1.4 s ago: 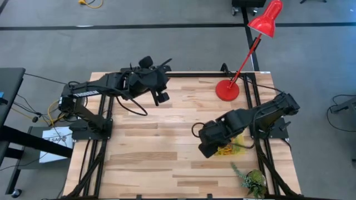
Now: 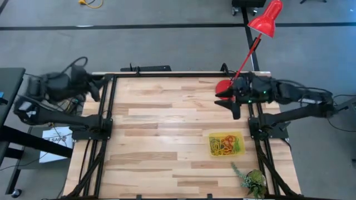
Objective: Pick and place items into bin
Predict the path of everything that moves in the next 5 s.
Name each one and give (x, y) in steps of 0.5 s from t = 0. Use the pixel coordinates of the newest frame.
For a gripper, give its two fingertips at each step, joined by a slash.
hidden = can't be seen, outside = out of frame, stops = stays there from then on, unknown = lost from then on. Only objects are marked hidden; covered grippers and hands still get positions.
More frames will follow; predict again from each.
robot's left gripper: (107, 76)/(110, 79) (117, 86)/(117, 89) (121, 87)/(121, 89) (134, 97)/(135, 99) (140, 113)/(140, 116) stops
robot's right gripper: (214, 102)/(215, 96) (218, 108)/(217, 103) (227, 109)/(225, 104) (223, 108)/(223, 104) stops

